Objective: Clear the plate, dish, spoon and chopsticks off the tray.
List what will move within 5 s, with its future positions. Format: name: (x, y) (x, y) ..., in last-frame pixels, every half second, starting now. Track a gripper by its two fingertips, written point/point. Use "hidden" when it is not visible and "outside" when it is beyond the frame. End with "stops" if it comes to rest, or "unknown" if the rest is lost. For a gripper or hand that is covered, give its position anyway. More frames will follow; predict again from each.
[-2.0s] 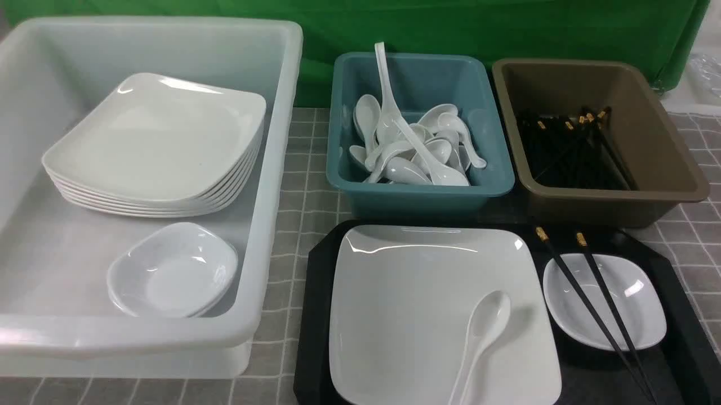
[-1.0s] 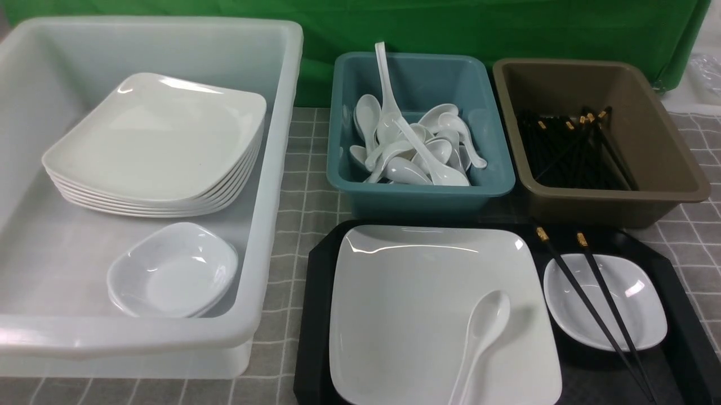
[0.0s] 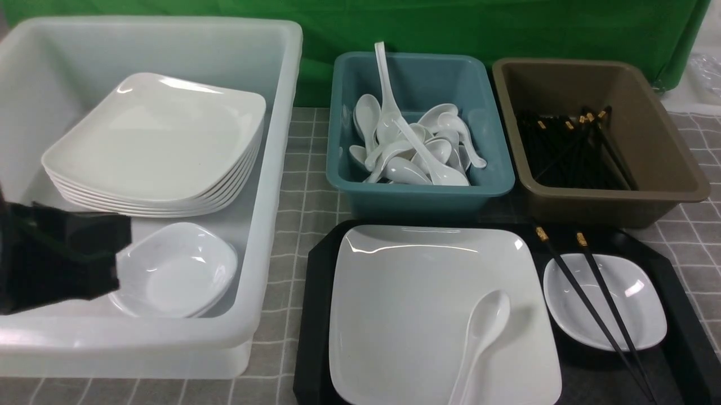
black chopstick with gold tip: (595, 314) (595, 314) (595, 314) (597, 314) (600, 314) (597, 301) (587, 263) (562, 139) (565, 142) (569, 149) (569, 149)
black chopstick with gold tip: (617, 317) (617, 317) (617, 317) (617, 317) (617, 317) (611, 306) (598, 269) (568, 142) (572, 143) (578, 150) (578, 150)
robot's left gripper: (119, 228)/(120, 228) (196, 232)/(197, 233) (203, 208)/(204, 209) (128, 208)/(129, 210) (130, 213)/(131, 214) (134, 220)/(135, 221) (112, 155)/(113, 156) (120, 159)/(121, 160) (118, 173)/(120, 175) (117, 179)/(118, 181) (127, 199)/(128, 201)
robot's right gripper: outside outside (686, 284)/(713, 278) (596, 301)/(643, 290) (581, 303)/(615, 295) (595, 307)/(605, 303) (554, 202)/(564, 198) (571, 59)/(584, 60) (607, 113)/(636, 105) (607, 359)/(635, 315) (579, 342)/(595, 316)

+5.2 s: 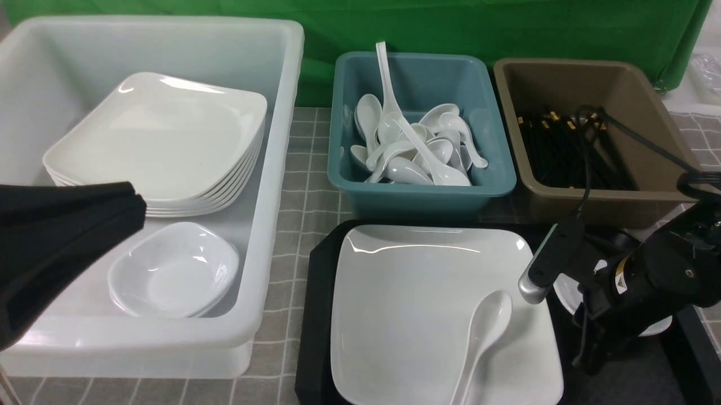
small white dish: (612, 294) (507, 195) (257, 186) (171, 256) (170, 267) stops
white soup spoon: (480, 345) (480, 345) (480, 345) (480, 345) (480, 345) (480, 345) (480, 345) (480, 345) (480, 330) (460, 148) (413, 125)
robot's left gripper: (130, 207)/(132, 209) (34, 219)/(35, 220) outside outside outside (71, 306)/(72, 307) (392, 343)/(393, 344) (467, 351)/(488, 368) (454, 356)/(473, 372) (479, 123)/(490, 131) (396, 77)/(437, 97)
robot's right gripper: (585, 334)/(593, 319) (494, 196)/(499, 190) (110, 228)/(114, 220) (127, 285)/(133, 274) (168, 302)/(187, 260) (419, 157)/(430, 145) outside outside outside outside outside

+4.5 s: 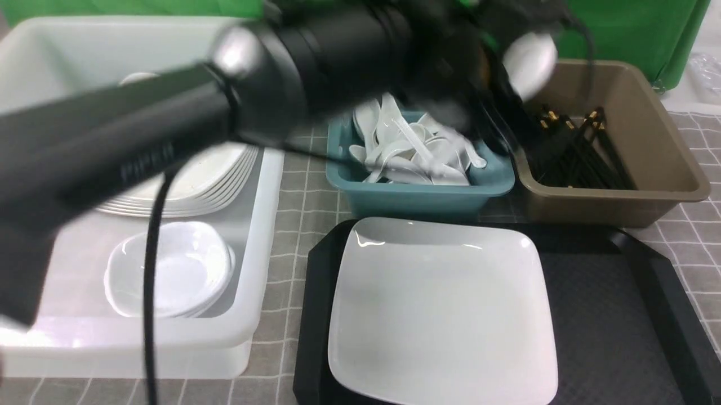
white soup spoon: (456, 121) (410, 125) (400, 127) stops
large white square plate: (442, 312) (442, 312) (442, 312) (442, 312) (445, 312) (448, 312) (458, 316) (368, 178) (184, 49) (125, 104) (154, 129)
robot's left gripper: (473, 104)/(484, 111) (394, 76)/(436, 96) (388, 361)/(387, 366) (375, 365)/outside (362, 364)/outside (367, 358)/(360, 381) (416, 388)/(415, 393) (378, 262)/(379, 268) (121, 77)/(123, 80) (170, 148)/(171, 150) (192, 163)/(200, 176)
robot's right gripper: outside outside outside outside outside outside outside outside (720, 240)/outside (715, 249)/(719, 246) (714, 279)/(717, 276)

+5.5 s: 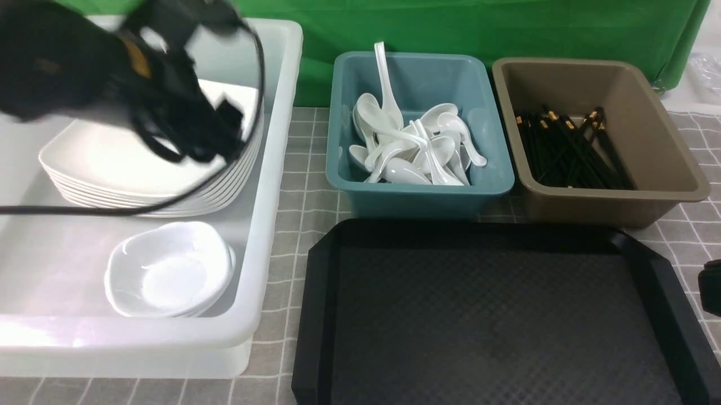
robot's left gripper: (184, 92)/(230, 123) (77, 164)/(78, 165) (108, 290)/(109, 291) (131, 361)/(132, 362) (131, 360)/(132, 361) (131, 360)/(132, 361) (131, 360)/(132, 361) (131, 360)/(132, 361) (85, 332)/(86, 332) (22, 363)/(23, 363) (17, 359)/(19, 360)
robot's right gripper: (713, 288)/(718, 282) (710, 290)/(720, 280) (708, 292)/(720, 279) outside outside outside outside outside outside outside outside

